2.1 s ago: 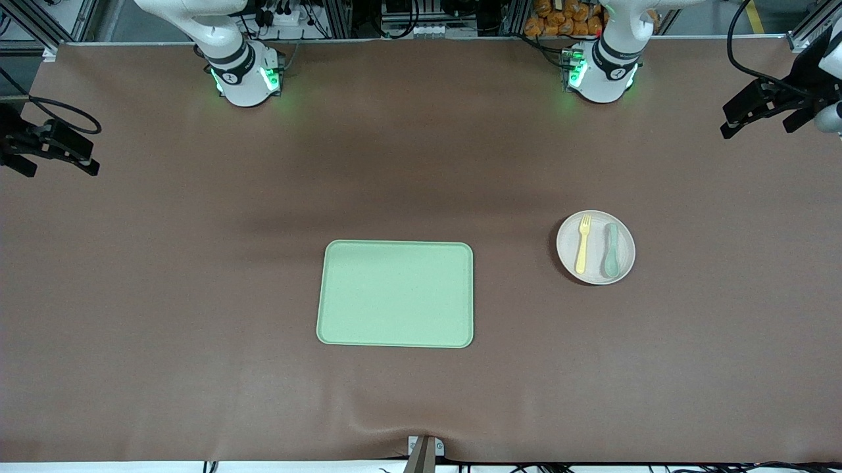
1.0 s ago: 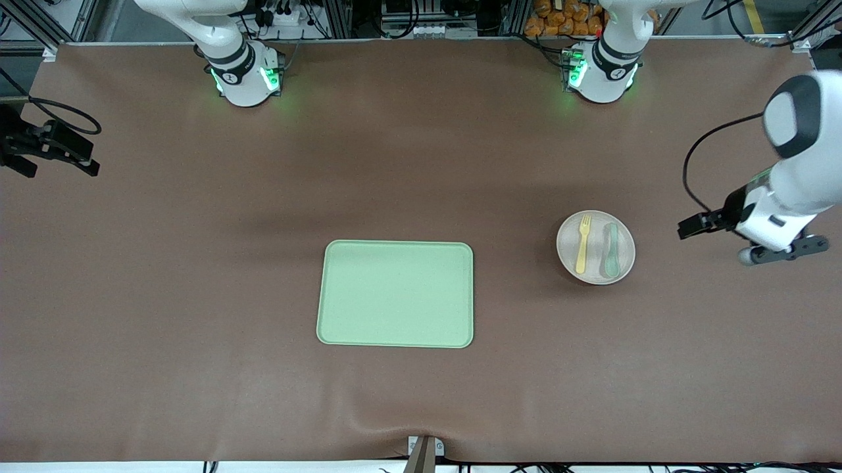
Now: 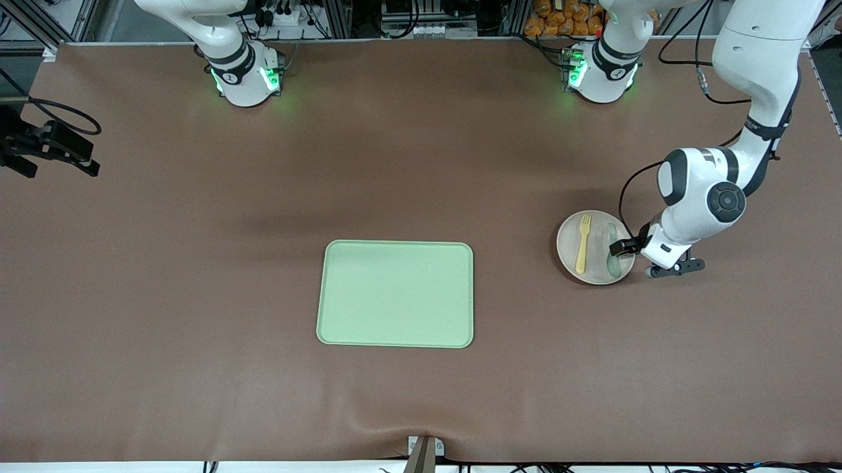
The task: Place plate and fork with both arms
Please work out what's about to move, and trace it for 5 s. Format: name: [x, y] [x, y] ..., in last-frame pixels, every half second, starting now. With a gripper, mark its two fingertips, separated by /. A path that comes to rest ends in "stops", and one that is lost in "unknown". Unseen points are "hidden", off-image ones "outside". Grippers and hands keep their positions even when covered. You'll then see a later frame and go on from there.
round beige plate: [596, 247] [596, 247] [596, 247] [594, 254] [584, 262] [547, 269] [495, 274] [465, 279] [435, 285] [419, 285] [420, 281]
yellow fork: [583, 244] [583, 244] [583, 244] [583, 253] [576, 263] [538, 270] [485, 275] [456, 279] [427, 284] [411, 285] [412, 281]
pale green spoon: [612, 251] [612, 251] [612, 251] [611, 256] [603, 262] [569, 270] [517, 276] [487, 282] [456, 288] [438, 290] [437, 286]
robot's left gripper: [615, 255]/[640, 250] [617, 255]/[639, 251] [621, 256]/[639, 252] [628, 255]/[631, 254] [618, 258]/[620, 257] [598, 269]/[600, 269] [517, 275]/[519, 275] [472, 288]/[473, 289] [459, 297]/[461, 297] [454, 291]/[456, 292] [454, 286]/[455, 287]

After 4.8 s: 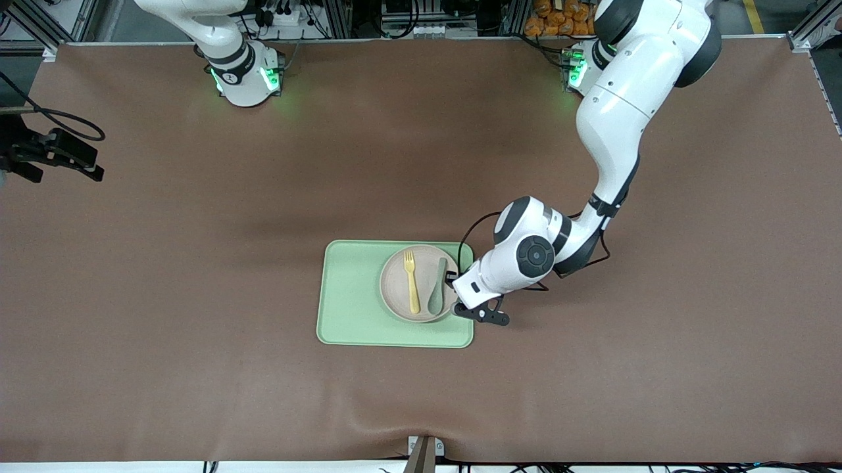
robot's left gripper: [454, 289]/[456, 289] [454, 286]/[455, 286] [447, 288]/[467, 293] [499, 293]/[540, 299] [647, 276]/[697, 271] [706, 221]/[761, 213] [706, 209]/[761, 199] [716, 193]/[768, 184] [712, 192]/[765, 186] stops
robot's right gripper: [42, 176]/[100, 175] [57, 187]/[112, 185] [64, 192]/[118, 191] [90, 203]/[143, 199] [188, 242]/[235, 233] [294, 267]/[337, 258] [357, 275]/[397, 266] [383, 275]/[415, 267] [390, 279]/[418, 273] [401, 275]/[423, 269] [401, 274]/[420, 270]

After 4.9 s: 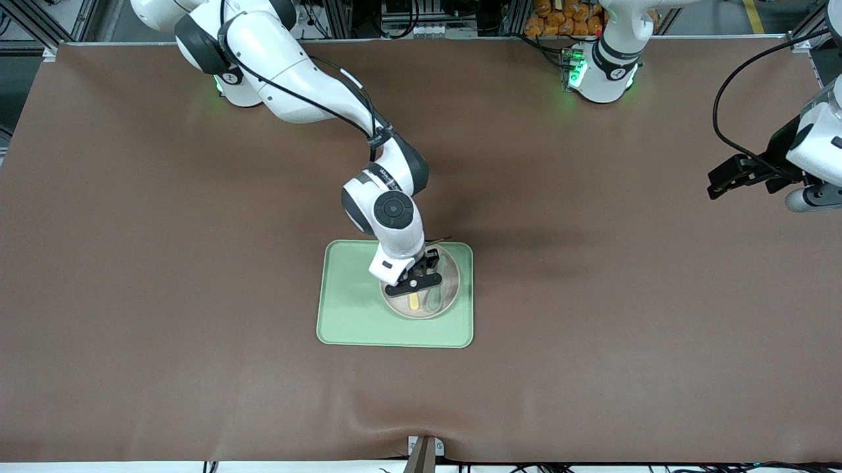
yellow fork: [412, 279] [412, 279] [412, 279] [383, 292] [361, 299] [352, 298] stops
robot's left gripper: [712, 195]/[765, 190] [716, 200]/[769, 194] [713, 204]/[766, 198] [706, 209]/[758, 204] [702, 211]/[754, 206] stops
robot's right gripper: [401, 274]/[421, 270] [404, 274]/[414, 272] [402, 270]/[408, 269] [376, 286]/[382, 285] [354, 294]/[360, 293] [343, 291]/[353, 290] [317, 292]/[353, 291] [251, 298]/[292, 303] [170, 245]/[219, 250] [99, 183]/[152, 189] [72, 174]/[125, 179]

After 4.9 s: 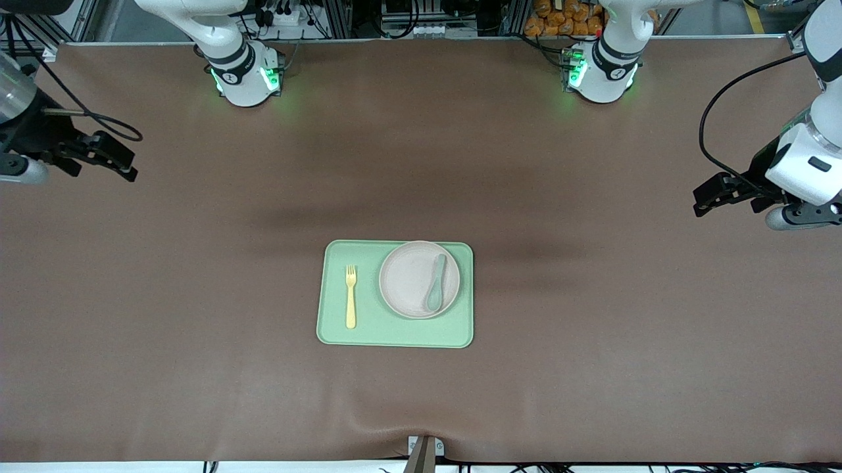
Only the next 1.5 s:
robot's left gripper: [698, 213]/[750, 209] [698, 213]/[751, 209] [695, 192]/[751, 191] [706, 169]/[764, 170]
robot's right gripper: [78, 171]/[131, 177] [60, 187]/[114, 191] stops

